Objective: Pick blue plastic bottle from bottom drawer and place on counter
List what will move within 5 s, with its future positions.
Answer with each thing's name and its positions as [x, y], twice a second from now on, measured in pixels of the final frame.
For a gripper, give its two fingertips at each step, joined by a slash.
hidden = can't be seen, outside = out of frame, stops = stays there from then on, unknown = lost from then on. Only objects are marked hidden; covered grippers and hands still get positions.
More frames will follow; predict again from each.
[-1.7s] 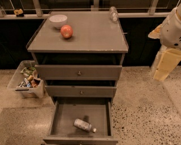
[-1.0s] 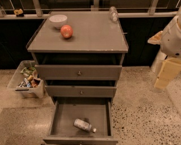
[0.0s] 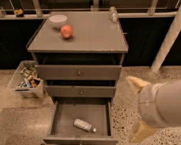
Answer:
robot gripper: [127, 78]/[133, 141] [106, 104]/[115, 144] [101, 115]/[110, 144] [103, 119]/[111, 144] [106, 115]/[112, 141] [109, 107]/[112, 135] [113, 99]/[112, 130] [110, 97]/[110, 127] [107, 94]/[108, 121] [102, 90]/[103, 115] [97, 95]/[102, 119]

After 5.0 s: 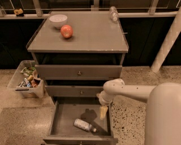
robot gripper: [97, 95]/[102, 119] [98, 96]/[103, 120] [97, 102]/[102, 126] [96, 110]/[100, 133] [96, 113]/[100, 136] [94, 109]/[97, 131] [91, 106]/[93, 128] [88, 105]/[90, 127] [86, 106]/[88, 127] [84, 108]/[85, 129] [82, 111]/[83, 131]

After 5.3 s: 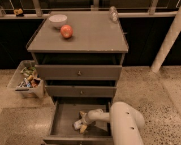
blue plastic bottle with white label: [82, 123] [83, 123] [83, 123] [83, 123] [83, 123] [86, 121] [93, 112] [96, 105] [97, 103] [97, 102] [99, 105]
robot gripper: [80, 112]/[81, 133] [80, 114]/[81, 132] [79, 115]/[81, 132] [79, 116]/[81, 132] [79, 117]/[80, 131] [83, 116]/[83, 127] [90, 107]/[91, 118] [93, 99]/[93, 110] [94, 98]/[94, 109] [94, 97]/[95, 109] [96, 98]/[98, 112]

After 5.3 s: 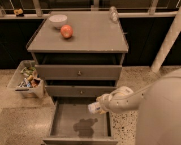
blue plastic bottle with white label: [100, 106] [98, 102] [90, 94] [83, 83] [85, 83] [94, 61] [98, 56] [101, 51] [102, 49] [102, 48] [102, 47]
robot gripper: [97, 99]/[100, 114] [96, 95]/[99, 110] [87, 86]/[91, 102] [80, 74]/[85, 91] [82, 74]/[87, 90] [90, 51]/[96, 69] [94, 45]/[100, 64] [98, 42]/[102, 59] [99, 40]/[103, 57] [99, 39]/[104, 56] [99, 38]/[104, 54]

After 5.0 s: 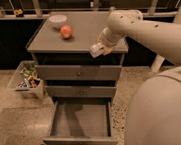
blue plastic bottle with white label: [102, 47] [101, 42] [100, 37] [95, 21] [86, 0] [90, 1] [100, 6] [100, 18] [100, 25] [98, 30] [98, 32]
robot gripper: [99, 38]/[104, 54] [98, 32]/[104, 49] [97, 27]/[103, 43] [91, 12]/[99, 28] [83, 0]/[92, 3] [87, 0]/[95, 6] [97, 0]/[104, 14] [98, 10]/[104, 26] [96, 17]/[103, 33] [94, 23]/[101, 38] [94, 24]/[101, 39]

